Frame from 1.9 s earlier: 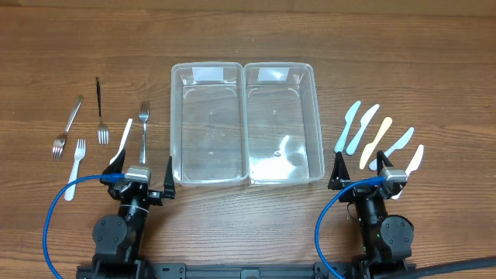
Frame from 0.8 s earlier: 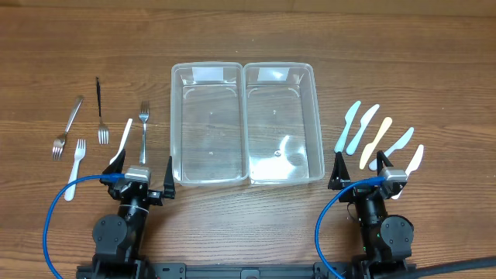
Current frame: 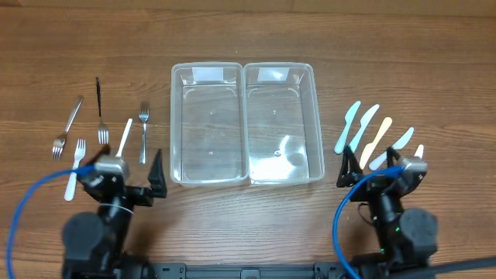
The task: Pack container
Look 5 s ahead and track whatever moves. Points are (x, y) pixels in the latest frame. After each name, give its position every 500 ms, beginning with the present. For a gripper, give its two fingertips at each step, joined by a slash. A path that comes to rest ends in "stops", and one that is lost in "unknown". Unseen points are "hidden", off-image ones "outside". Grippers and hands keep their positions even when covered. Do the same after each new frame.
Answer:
clear plastic container: (209, 124) (209, 124) (209, 124) (200, 126) stops
robot's left gripper: (113, 148)/(160, 153) (117, 109)/(162, 109) (146, 134)/(174, 134) (141, 143)/(168, 143) (137, 99)/(178, 100) (112, 94)/(163, 96) stops
robot's right gripper: (346, 149)/(386, 150) (343, 122)/(386, 129) (354, 128)/(396, 141) (355, 128)/(396, 141) (363, 125)/(402, 144) (424, 135)/(452, 167) (398, 156)/(422, 185) (386, 170)/(409, 199) (393, 176)/(408, 194) (390, 182)/(403, 198) (392, 186)/(399, 195)

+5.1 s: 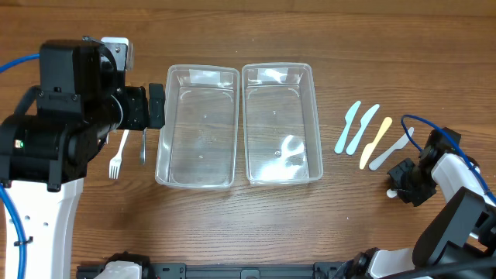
white plastic knife: (412, 177) (412, 177) (359, 128) (306, 79) (297, 99) (287, 118) (281, 130) stops
yellow plastic knife: (375, 143) (375, 143) (375, 143) (375, 143) (375, 143) (375, 143) (375, 143) (375, 143) (375, 143) (357, 122) (357, 122)
robot's right gripper: (393, 187)/(399, 194) (394, 188)/(398, 192) (401, 152)/(405, 156) (298, 116)/(304, 115) (276, 140)/(292, 138) (379, 73)/(415, 98) (389, 132)/(414, 163) (373, 151)/(396, 179) (373, 155)/(396, 183) (371, 159)/(393, 186) (378, 167)/(386, 177)

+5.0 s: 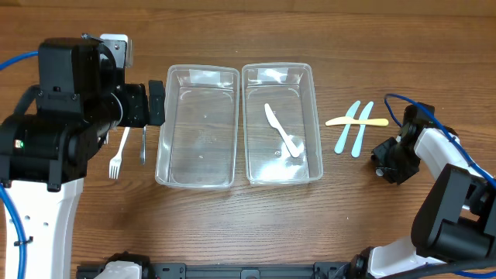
grey-blue plastic knife: (394, 151) (394, 151) (394, 151) (373, 68) (317, 103) (285, 124) stops
robot's right gripper: (378, 167)/(386, 177) (380, 169)/(384, 175) (381, 168)/(385, 173) (354, 109)/(361, 111) (291, 144)/(298, 144) (289, 91)/(317, 94) (421, 65)/(432, 108) (392, 97)/(402, 131) (376, 111)/(387, 141) stops

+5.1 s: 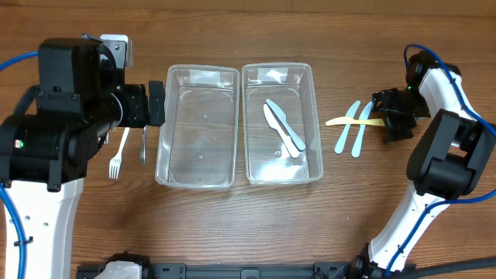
yellow plastic knife: (357, 122) (359, 124) (362, 128) (364, 132) (346, 126) (302, 140) (297, 142) (302, 140) stops
robot's right gripper: (375, 114)/(386, 142) (375, 120)/(382, 136) (376, 125)/(379, 132) (379, 128)/(381, 132) (356, 58)/(362, 61) (284, 115)/(290, 115) (290, 85)/(320, 89) (363, 114)/(391, 132) (350, 137)/(376, 153) (349, 141)/(375, 155) (348, 143)/(374, 158)

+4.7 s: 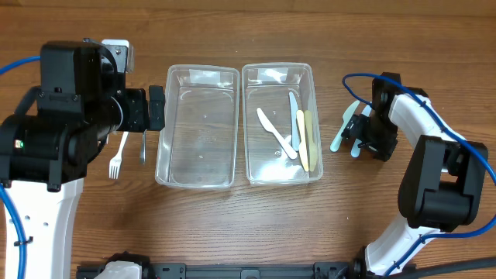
light blue plastic knife: (362, 129) (362, 129) (364, 130) (366, 131) (354, 75) hidden (285, 118) stops
robot's right gripper: (349, 142)/(375, 156) (351, 144)/(370, 155) (357, 148)/(365, 152) (358, 149)/(364, 152) (367, 104)/(373, 107) (280, 120)/(285, 120) (276, 113)/(298, 113) (354, 93)/(384, 112) (333, 133)/(359, 149) (331, 141)/(356, 155) (338, 145)/(349, 151)

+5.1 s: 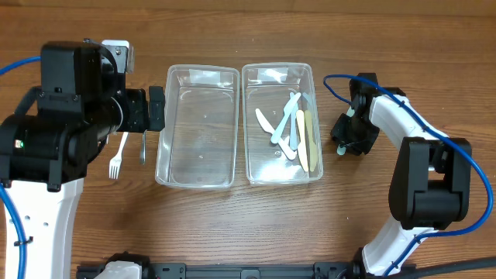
mint plastic knife: (347, 128) (349, 126) (351, 125) (316, 127) (281, 129) (290, 125) (294, 123) stops
robot's left gripper: (112, 97)/(163, 99) (112, 97)/(163, 99) (112, 97)/(163, 99) (112, 97)/(163, 99) (112, 97)/(163, 100) (96, 109)/(149, 107) (71, 102)/(122, 92) (109, 95)/(148, 92) (127, 118)/(162, 117) (128, 113)/(162, 113) (129, 110)/(161, 110)
robot's right gripper: (339, 145)/(348, 150) (341, 146)/(346, 149) (343, 141)/(348, 143) (290, 115)/(296, 115) (271, 140)/(292, 136) (314, 72)/(359, 78) (412, 90)/(447, 120) (407, 91)/(443, 119) stops

